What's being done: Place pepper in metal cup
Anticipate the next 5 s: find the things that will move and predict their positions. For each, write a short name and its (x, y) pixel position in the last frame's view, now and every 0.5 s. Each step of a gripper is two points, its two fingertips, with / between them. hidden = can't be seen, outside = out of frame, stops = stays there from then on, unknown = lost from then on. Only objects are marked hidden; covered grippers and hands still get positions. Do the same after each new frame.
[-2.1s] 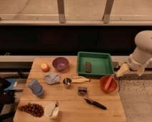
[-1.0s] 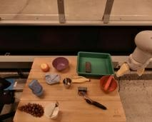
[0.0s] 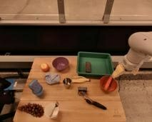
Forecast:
robot's right gripper: (115, 76)/(133, 73) (115, 77)/(133, 73) (110, 75)/(127, 71) (106, 73)/(121, 69) (105, 73)/(119, 69) (105, 72)/(120, 68) (105, 73)/(120, 69) (104, 74)/(119, 71) (103, 76)/(118, 73) (105, 77)/(118, 75) (109, 76)/(113, 75)

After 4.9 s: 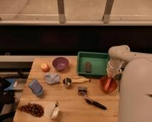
red pepper: (108, 83) (108, 82) (109, 80) (107, 76) (103, 71) (94, 68) (83, 67) (76, 71) (71, 74) (68, 77) (67, 77)
robot's right gripper: (108, 76)/(114, 75) (111, 75)/(112, 75) (111, 74)/(112, 73) (111, 70)/(112, 70) (107, 65)/(108, 65) (97, 60)/(98, 60) (87, 59)/(87, 59) (77, 63)/(78, 62) (73, 66)/(74, 65) (70, 68)/(70, 67) (67, 69)/(68, 68)

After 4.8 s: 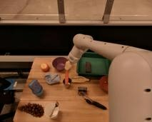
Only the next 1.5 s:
robot's right gripper: (68, 68)/(69, 68) (67, 69)/(68, 69) (67, 69)/(68, 68) (67, 71)/(72, 65)

